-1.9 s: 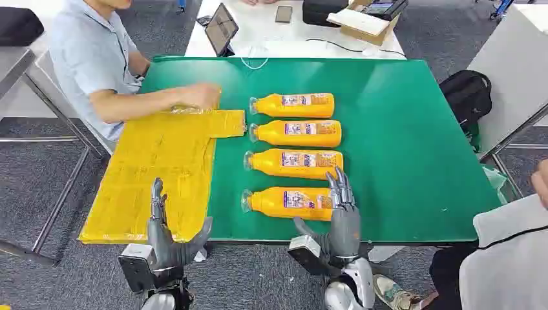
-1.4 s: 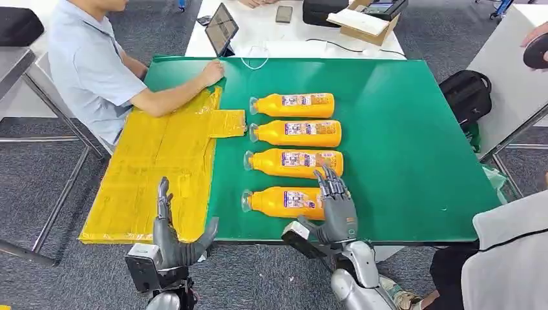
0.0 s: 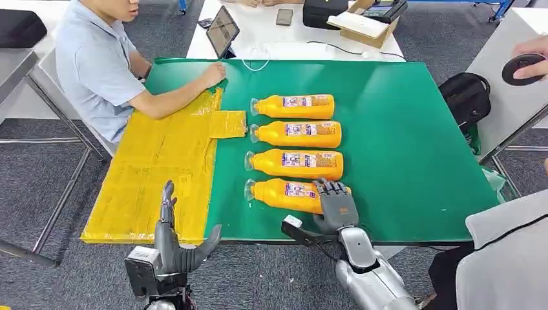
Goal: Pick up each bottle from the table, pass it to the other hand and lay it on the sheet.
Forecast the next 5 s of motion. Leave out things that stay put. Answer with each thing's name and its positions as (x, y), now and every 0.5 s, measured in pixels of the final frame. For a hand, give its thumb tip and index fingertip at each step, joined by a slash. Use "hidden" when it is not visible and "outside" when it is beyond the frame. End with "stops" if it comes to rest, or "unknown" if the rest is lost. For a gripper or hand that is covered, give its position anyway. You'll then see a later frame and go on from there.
orange detergent bottle: (300, 196) (294, 193) (284, 189) (248, 200) (200, 224) (193, 220) (188, 209) (180, 191) (180, 178) stops
black and white VR controller: hidden (534, 144) hidden hidden hidden hidden (541, 176) (441, 148) (380, 137) (377, 145) (406, 132)
black and white VR controller: (524, 69) (536, 37) hidden (545, 118) (544, 146) (538, 152) hidden hidden hidden hidden (543, 81)
left robot hand: (218, 225)/(170, 181) (213, 223)/(165, 181) (217, 228)/(176, 191) (233, 239)/(199, 202) (237, 241)/(215, 197) (230, 230)/(215, 199) (221, 218)/(208, 194) (203, 203)/(176, 177) (191, 191)/(167, 165) (191, 188)/(178, 160) (195, 193)/(183, 157)
right robot hand: (314, 216)/(316, 181) (313, 214)/(315, 180) (297, 218)/(308, 181) (266, 234)/(275, 190) (237, 253)/(232, 210) (229, 253)/(223, 206) (206, 265)/(219, 200) (234, 255)/(247, 188) (251, 248)/(265, 180) (256, 246)/(271, 182) (258, 248)/(273, 186)
operator's left hand with red bracelet: outside (515, 127)/(495, 150) outside outside outside outside (533, 149)/(497, 176) (448, 116)/(404, 135) (387, 104)/(349, 117) (373, 115)/(346, 124) (413, 102)/(373, 116)
operator's right hand: (515, 75)/(515, 51) (535, 43)/(526, 46) outside (545, 116)/(534, 127) (538, 139)/(528, 149) (533, 152)/(522, 146) (539, 90)/(522, 101) (543, 80)/(530, 90) (545, 78)/(538, 85) (545, 78)/(536, 88) (544, 75)/(530, 90)

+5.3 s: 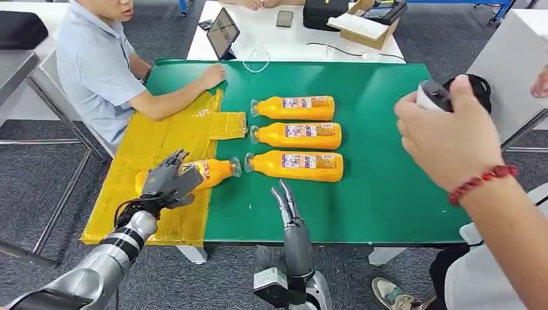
orange detergent bottle: (186, 176) (186, 177) (186, 178) (185, 176) (181, 174) (184, 146) (187, 118) (189, 91) stops
orange detergent bottle: (295, 164) (296, 165) (300, 176) (306, 190) (304, 189) (304, 186) (304, 182) (304, 179) (294, 181) (284, 182) (286, 174)
black and white VR controller: (437, 110) (501, 98) hidden hidden hidden hidden hidden hidden hidden hidden hidden
black and white VR controller: hidden hidden hidden (502, 41) (479, 44) (465, 55) (450, 65) (436, 76) (461, 55) (485, 33) (510, 48)
left robot hand: (193, 198)/(188, 152) (197, 198)/(180, 153) (178, 194)/(135, 155) (157, 188)/(91, 154) (171, 186)/(99, 154) (185, 187)/(121, 151) (199, 189)/(142, 147) (213, 190)/(164, 144) (211, 194)/(160, 149) (208, 198)/(156, 155) (222, 221)/(182, 179)
right robot hand: (259, 248)/(273, 188) (261, 252)/(276, 191) (274, 247)/(294, 190) (301, 229)/(320, 182) (326, 220)/(330, 177) (327, 212)/(333, 172) (329, 203)/(335, 167) (330, 194)/(337, 162) (325, 200)/(329, 166) (320, 206)/(321, 170) (319, 202)/(323, 166)
seated man's hand: (214, 67)/(223, 69) (234, 96)/(239, 100) (260, 163)/(260, 180) (251, 173)/(250, 193) (207, 159)/(217, 180) (214, 139)/(222, 155) (221, 119)/(228, 130) (228, 99)/(234, 104) stops
operator's left hand with red bracelet: (461, 79)/(402, 101) (539, 69)/(458, 79) outside outside outside outside outside outside outside outside outside
operator's right hand: (545, 79)/(533, 92) outside outside (497, 47)/(477, 36) (474, 52)/(457, 38) (459, 62)/(445, 49) (444, 72)/(432, 59) (429, 82)/(420, 70) (455, 55)/(441, 51) (481, 28)/(462, 31) (514, 44)/(485, 47)

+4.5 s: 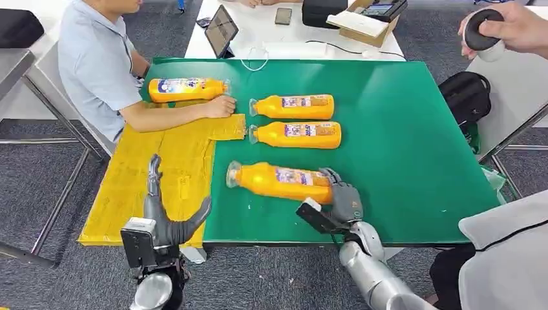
orange detergent bottle: (284, 182) (286, 174) (275, 174) (246, 186) (216, 197) (188, 202) (161, 197) (124, 192) (167, 184) (186, 183) (194, 184)
black and white VR controller: hidden hidden hidden hidden hidden hidden hidden (501, 137) (423, 148) (442, 123) (490, 88)
black and white VR controller: (485, 33) (510, 48) (525, 57) hidden hidden hidden hidden hidden hidden hidden hidden
left robot hand: (208, 198)/(156, 155) (222, 221)/(182, 179) (231, 232)/(198, 190) (232, 223)/(199, 182) (232, 214)/(200, 173) (220, 206)/(195, 169) (189, 201)/(180, 172) (156, 190)/(136, 171) (180, 199)/(158, 169) (202, 199)/(184, 164) (221, 196)/(207, 160)
right robot hand: (320, 206)/(321, 170) (319, 202)/(323, 166) (308, 204)/(312, 168) (283, 216)/(283, 176) (258, 227)/(254, 184) (234, 246)/(233, 192) (215, 277)/(221, 200) (250, 290)/(262, 203) (274, 277)/(290, 193) (272, 272)/(287, 191) (266, 269)/(278, 190)
operator's left hand with red bracelet: outside outside outside outside outside outside outside (528, 101)/(463, 122) (431, 115)/(393, 123) (446, 95)/(414, 99) (496, 66)/(462, 68)
operator's right hand: (481, 28)/(462, 31) (514, 44)/(485, 47) (535, 67)/(503, 72) (538, 100)/(515, 111) (541, 134)/(526, 150) (543, 154)/(533, 174) outside outside outside outside outside

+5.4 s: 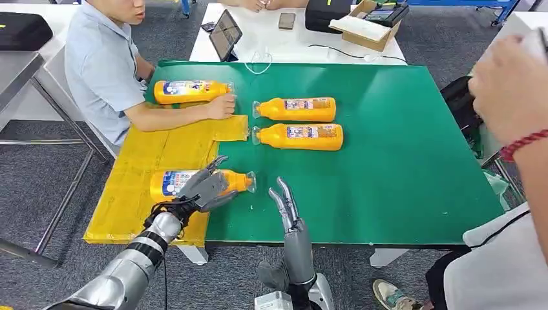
orange detergent bottle: (200, 185) (200, 187) (199, 185) (190, 170) (179, 109) stops
orange detergent bottle: (297, 134) (310, 138) (317, 183) (309, 190) (309, 189) (307, 186) (304, 182) (300, 178) (280, 172) (249, 181) (215, 200)
black and white VR controller: hidden hidden (529, 25) (467, 55) (433, 77) (425, 94) (427, 94) (463, 63) hidden hidden hidden
left robot hand: (235, 194)/(225, 157) (221, 188)/(216, 159) (191, 183)/(151, 147) (182, 196)/(117, 164) (195, 198)/(129, 161) (215, 198)/(155, 155) (223, 196)/(166, 151) (228, 197)/(175, 149) (226, 207)/(181, 162) (235, 227)/(199, 182) (238, 229)/(208, 182)
right robot hand: (260, 266)/(271, 190) (260, 266)/(271, 190) (264, 249)/(290, 184) (314, 231)/(323, 183) (324, 218)/(328, 174) (317, 204)/(325, 161) (316, 196)/(324, 161) (316, 194)/(321, 166) (291, 201)/(304, 168) (259, 216)/(272, 176) (240, 232)/(240, 189)
seated man's hand: (230, 96)/(235, 101) (275, 134)/(273, 149) (274, 181)/(262, 197) (242, 170)/(233, 182) (218, 111)/(222, 123) (222, 113)/(225, 122) (219, 126)/(220, 134) stops
operator's right hand: outside outside (529, 26)/(513, 28) (465, 67)/(440, 54) (430, 89)/(409, 75) (423, 106)/(405, 92) (425, 104)/(409, 93) (468, 60)/(439, 63) (529, 65)/(508, 79) (544, 126)/(537, 144) outside

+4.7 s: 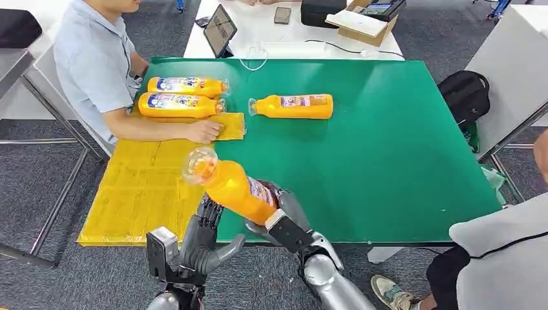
orange detergent bottle: (235, 189) (202, 206) (183, 201) (166, 193) (168, 185) (179, 181) (185, 183) (185, 182) (185, 182) (181, 186) (171, 160)
orange detergent bottle: (293, 106) (293, 106) (293, 106) (293, 106) (293, 106) (293, 106) (293, 106) (297, 108) (305, 121) (305, 190) (301, 187)
black and white VR controller: hidden hidden hidden hidden (460, 152) (418, 139) (470, 118) hidden hidden hidden hidden
black and white VR controller: hidden hidden hidden hidden hidden hidden hidden hidden (511, 10) (462, 37) (441, 60)
left robot hand: (242, 236)/(210, 190) (236, 224)/(207, 177) (216, 213)/(194, 174) (195, 202)/(176, 173) (189, 197)/(173, 165) (194, 196)/(183, 158) (208, 191)/(197, 156) (193, 177)/(160, 145) (160, 166)/(99, 140) (145, 180)/(59, 149) (165, 178)/(87, 143)
right robot hand: (247, 224)/(258, 181) (235, 237)/(228, 195) (220, 256)/(222, 195) (218, 271)/(225, 191) (243, 262)/(239, 186) (262, 249)/(251, 184) (264, 246)/(253, 187) (258, 246)/(269, 185) (244, 250)/(276, 188) (329, 208)/(335, 162) (329, 206)/(335, 160)
seated man's hand: (220, 125)/(220, 133) (220, 125)/(220, 133) (220, 125)/(220, 133) (220, 125)/(220, 133) (220, 125)/(220, 133) (220, 125)/(220, 133) (221, 125)/(221, 133) (247, 120)/(242, 131) (274, 129)/(268, 144) (259, 182)/(258, 194) (232, 155)/(231, 167)
operator's left hand with red bracelet: outside outside outside outside (473, 120)/(427, 131) (429, 104)/(388, 111) (499, 89)/(438, 99) outside outside outside outside
operator's right hand: (545, 150)/(539, 168) outside outside outside outside outside outside outside (509, 14)/(495, 2) (458, 50)/(442, 33) (440, 74)/(419, 59)

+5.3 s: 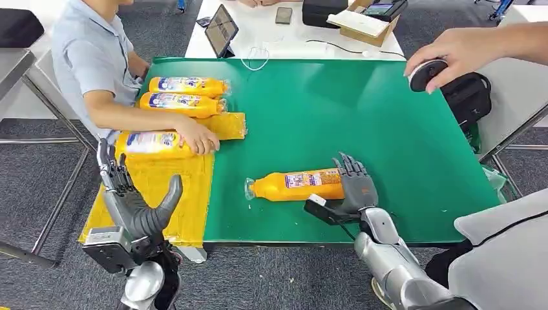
orange detergent bottle: (164, 144) (176, 125) stops
orange detergent bottle: (299, 185) (296, 186) (296, 186) (296, 176) (296, 167) (279, 180) (260, 188) (221, 208) (203, 218) (207, 216) (194, 206)
black and white VR controller: (428, 74) (428, 83) (431, 88) (478, 68) (526, 48) (538, 101) (543, 156) hidden hidden hidden hidden
left robot hand: (177, 176)/(104, 140) (193, 172)/(122, 129) (203, 177)/(142, 130) (208, 186)/(154, 140) (212, 195)/(166, 149) (230, 236)/(199, 186) (237, 247)/(209, 197) (239, 240)/(205, 194) (231, 235)/(209, 183) (232, 233)/(213, 192) (216, 213)/(201, 183)
right robot hand: (330, 205)/(335, 159) (313, 204)/(312, 160) (309, 200)/(307, 160) (308, 196)/(313, 161) (307, 193)/(319, 162) (277, 212)/(302, 174) (260, 222)/(284, 180) (243, 244)/(243, 195) (237, 249)/(221, 202) (236, 249)/(224, 198) (218, 257)/(228, 199)
seated man's hand: (215, 140)/(216, 151) (222, 122)/(223, 133) (202, 151)/(194, 164) (197, 158)/(190, 169) (193, 166)/(187, 175) (151, 174)/(147, 182) (68, 190)/(62, 203) outside outside outside outside
operator's right hand: (429, 89)/(406, 74) (431, 97)/(407, 85) (432, 101)/(415, 85) (477, 66)/(462, 66) (523, 31)/(508, 47) (538, 79)/(522, 96) (532, 158)/(515, 155) (532, 189)/(514, 176) (538, 188)/(522, 174) (542, 178)/(530, 168) outside

